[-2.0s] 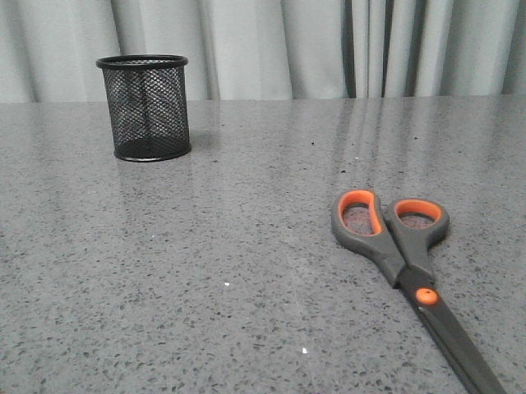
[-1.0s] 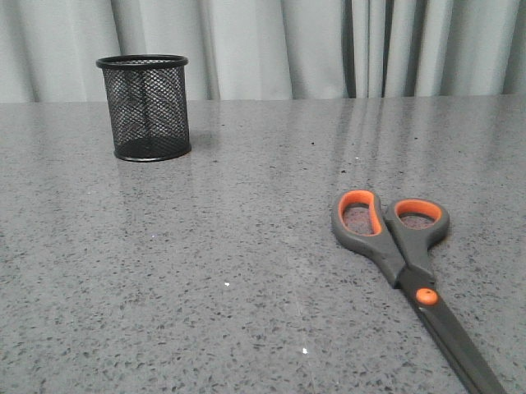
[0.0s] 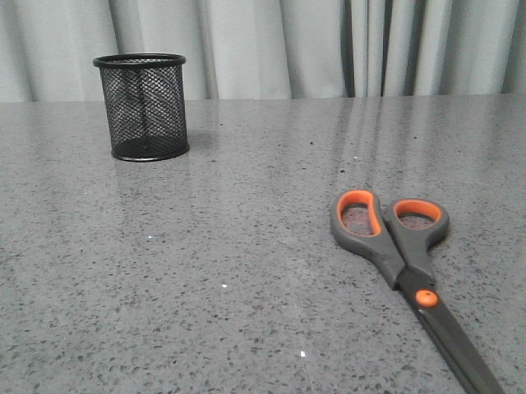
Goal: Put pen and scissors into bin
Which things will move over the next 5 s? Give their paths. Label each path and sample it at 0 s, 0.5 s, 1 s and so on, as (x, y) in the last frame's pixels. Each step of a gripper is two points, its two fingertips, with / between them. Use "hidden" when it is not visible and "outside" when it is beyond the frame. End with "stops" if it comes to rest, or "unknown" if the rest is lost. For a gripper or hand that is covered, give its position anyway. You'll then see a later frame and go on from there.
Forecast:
pink pen: hidden hidden hidden hidden (42, 46) (76, 10) (123, 27) (142, 79) (142, 94) stops
robot's left gripper: outside outside outside outside outside/(1, 162) outside outside outside outside stops
robot's right gripper: outside outside outside outside outside outside outside outside outside (367, 183)/(437, 176) (371, 257)/(444, 243)

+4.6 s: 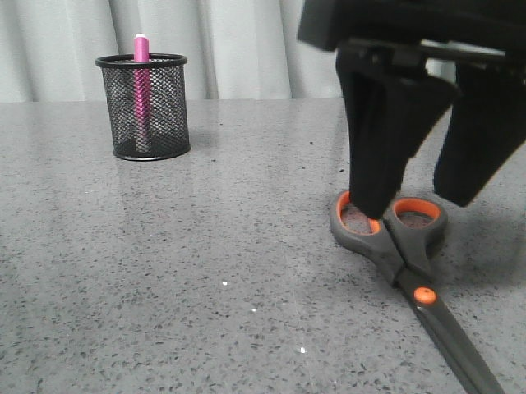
gray and orange scissors: (415, 275) (414, 263) (414, 252) (367, 208) (250, 117) (133, 26) (139, 41) (144, 55) (147, 64) stops
robot's right gripper: (368, 206)/(440, 197) (367, 272)/(439, 256) (397, 288)/(435, 276) (298, 85)/(325, 81) outside outside (98, 10)/(147, 15) outside outside stops

